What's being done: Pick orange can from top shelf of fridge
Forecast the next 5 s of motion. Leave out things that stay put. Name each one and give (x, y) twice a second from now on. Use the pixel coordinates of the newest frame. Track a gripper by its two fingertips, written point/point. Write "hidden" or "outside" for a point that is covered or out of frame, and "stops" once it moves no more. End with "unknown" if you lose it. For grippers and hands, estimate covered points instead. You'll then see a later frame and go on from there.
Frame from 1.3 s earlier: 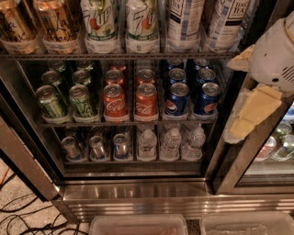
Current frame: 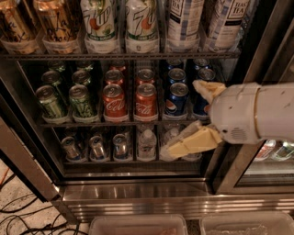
robot gripper: (194, 83)/(163, 156) (191, 80)/(158, 152) (188, 76)/(154, 148) (177, 77)/(131, 143) (170, 76)/(111, 134) (167, 75)/(99, 128) (161, 71)/(92, 124) (155, 67)/(82, 118) (153, 61)/(79, 107) (148, 60)/(72, 107) (134, 59)/(56, 107)

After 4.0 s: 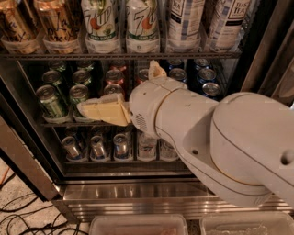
robot gripper: (153, 61)/(79, 107) (148, 60)/(72, 107) (134, 59)/(56, 107) (117, 58)/(35, 108) (103, 55)/(18, 107) (89, 53)/(4, 106) (79, 49)/(0, 103) (71, 44)/(0, 99) (63, 42)/(0, 95) (56, 43)/(0, 95) (54, 42)/(0, 94)

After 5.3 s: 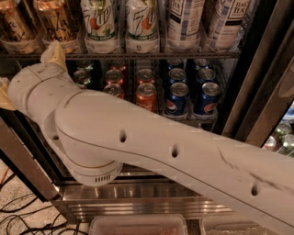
robot gripper: (56, 42)/(0, 94) (63, 44)/(0, 92) (71, 40)/(0, 87) (73, 35)/(0, 80) (61, 29)/(0, 75) (54, 31)/(0, 70) (36, 37)/(0, 56) (39, 34)/(0, 56) (38, 30)/(0, 53) (37, 27)/(0, 51) (34, 22)/(0, 45)

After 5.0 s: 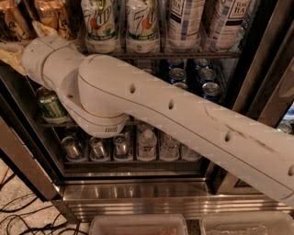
robot gripper: (34, 22)/(0, 45) (32, 20)/(0, 45) (31, 18)/(0, 45) (30, 17)/(0, 44) (31, 16)/(0, 42) (32, 16)/(0, 42) (32, 16)/(0, 42) (32, 15)/(0, 42) (34, 14)/(0, 41) stops

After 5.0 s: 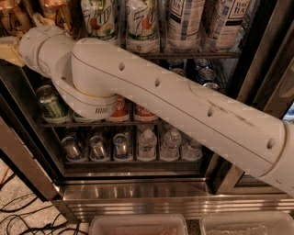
robot gripper: (36, 14)/(0, 42) (34, 12)/(0, 39) (34, 12)/(0, 39) (33, 12)/(0, 39) (31, 13)/(0, 36) (29, 13)/(0, 33) stops

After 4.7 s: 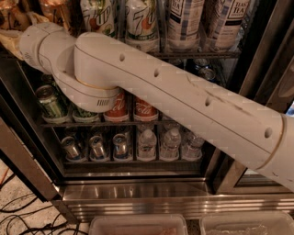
robot gripper: (28, 13)/(0, 32) (28, 13)/(0, 32) (28, 13)/(0, 32) (28, 13)/(0, 32) (28, 13)/(0, 32) (28, 13)/(0, 35) (28, 11)/(0, 36) (26, 8)/(0, 33) (24, 8)/(0, 31) stops

